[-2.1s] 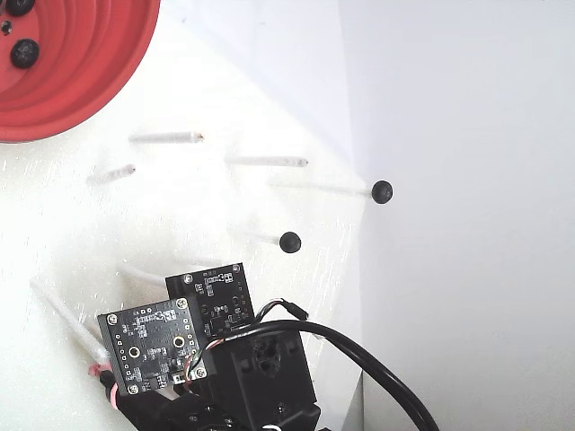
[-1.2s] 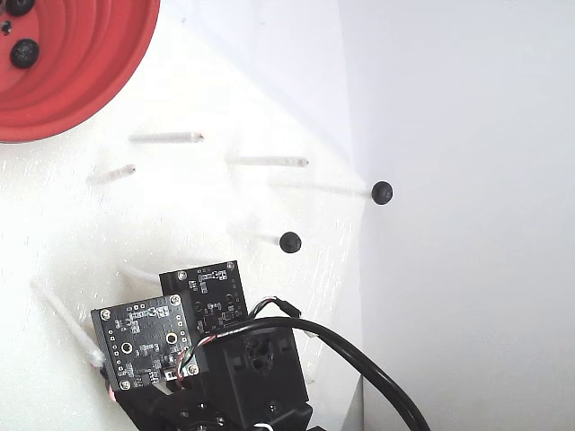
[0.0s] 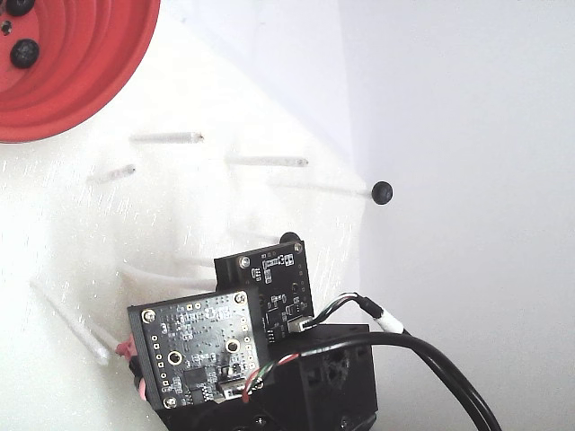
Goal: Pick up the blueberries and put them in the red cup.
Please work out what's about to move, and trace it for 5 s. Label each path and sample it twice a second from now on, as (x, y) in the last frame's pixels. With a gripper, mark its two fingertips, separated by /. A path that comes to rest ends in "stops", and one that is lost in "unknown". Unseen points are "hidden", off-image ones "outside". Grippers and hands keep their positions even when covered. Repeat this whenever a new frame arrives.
pink-tipped black gripper: (138, 339)/(164, 341) (124, 293)/(154, 295) (109, 246)/(143, 248) (94, 190)/(133, 192) (74, 122)/(117, 125) (51, 59)/(95, 61) (32, 20)/(82, 23) (16, 13)/(79, 16) (72, 43)/(134, 46) (151, 94)/(214, 97) (210, 157)/(272, 160)

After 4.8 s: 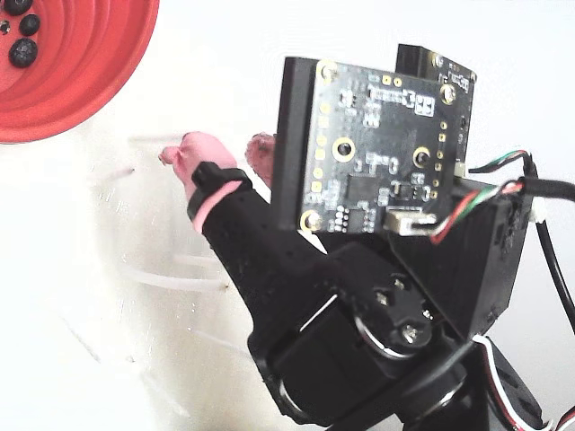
pink-tipped black gripper: (193, 138)/(258, 141) (236, 186)/(293, 189) (279, 234)/(328, 237) (323, 282)/(363, 285) (360, 306)/(396, 310) (383, 321)/(415, 328) (377, 321)/(407, 330) (357, 315)/(386, 325) (333, 305)/(364, 317) (326, 278)/(359, 292) (315, 261)/(347, 277)

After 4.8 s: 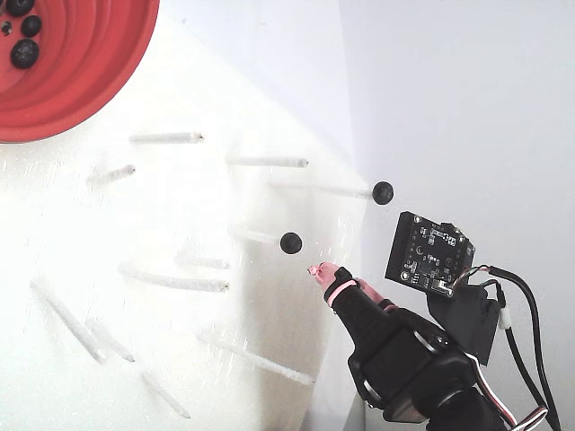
pink-tipped black gripper: (323, 266)/(355, 281) (303, 255)/(336, 272) (288, 241)/(322, 260) (277, 224)/(314, 247) (275, 225)/(309, 245) (273, 226)/(304, 243) (275, 227)/(302, 242) (275, 229)/(300, 243) (273, 231)/(297, 244) (279, 231)/(304, 242) (281, 226)/(309, 235)

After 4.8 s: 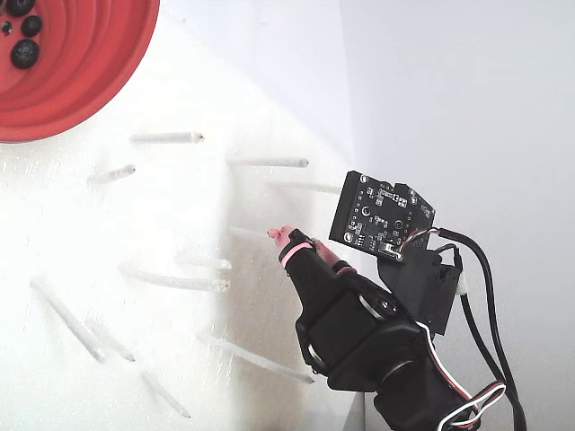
dark blueberry: hidden hidden (299, 220) (266, 216) (211, 208) (168, 166) hidden (99, 42) hidden hidden hidden
pink-tipped black gripper: (282, 230)/(308, 240) (279, 219)/(309, 229) (275, 208)/(310, 218) (238, 200)/(278, 207) (179, 194)/(224, 197) (135, 151)/(182, 156) (90, 104)/(139, 110) (65, 41)/(116, 48) (54, 11)/(114, 17) (56, 29)/(121, 34) (98, 56)/(162, 63)

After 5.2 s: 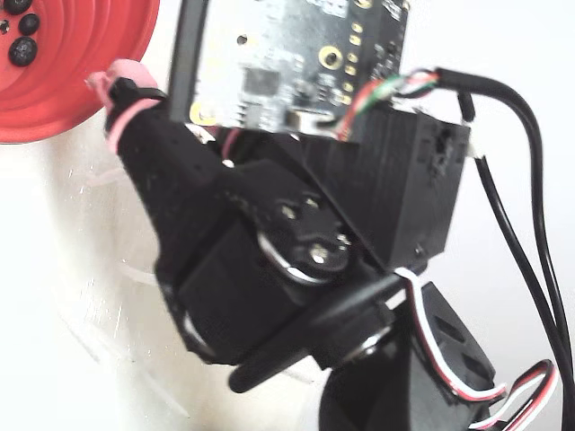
pink-tipped black gripper: (123, 66)/(187, 74) (175, 117)/(235, 125) (230, 176)/(284, 182) (292, 226)/(337, 233) (346, 268)/(384, 275) (380, 306)/(413, 312) (393, 326)/(423, 333) (386, 318)/(415, 327) (387, 293)/(415, 304) (388, 268)/(414, 281) (389, 252)/(414, 268)

